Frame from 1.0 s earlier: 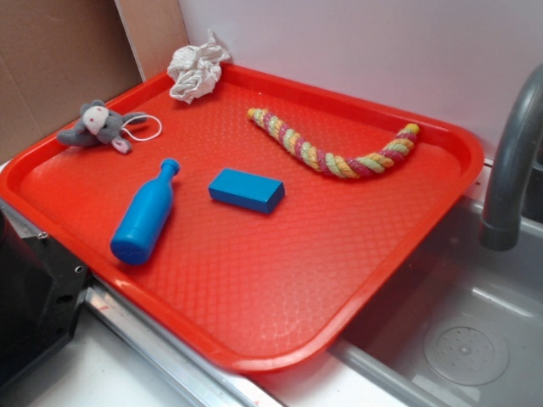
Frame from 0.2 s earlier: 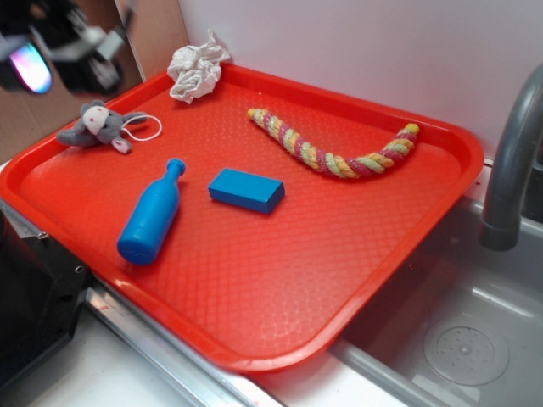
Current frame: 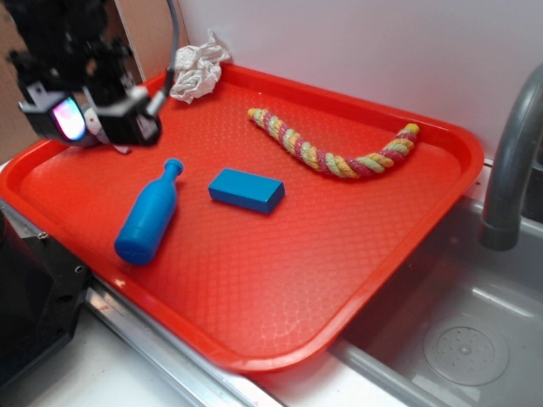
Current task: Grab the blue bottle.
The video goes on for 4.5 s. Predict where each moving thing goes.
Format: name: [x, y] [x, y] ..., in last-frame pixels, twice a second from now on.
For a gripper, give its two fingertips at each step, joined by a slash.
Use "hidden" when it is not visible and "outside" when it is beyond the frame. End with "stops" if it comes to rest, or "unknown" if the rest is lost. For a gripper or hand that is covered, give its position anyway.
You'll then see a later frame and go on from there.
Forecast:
blue plastic bottle: [148, 215] [148, 215] [149, 215] [149, 215] [149, 215] [149, 215] [149, 215] [150, 217] [145, 222] [103, 107]
robot's right gripper: [84, 134]/[143, 137] [70, 221]/[131, 234] [71, 262]/[130, 278] [65, 238]/[124, 251] [65, 236]/[126, 248] [65, 233]/[125, 245] [95, 203]/[156, 209] [118, 225]/[177, 233] [126, 241]/[176, 253] [54, 120]/[101, 129]

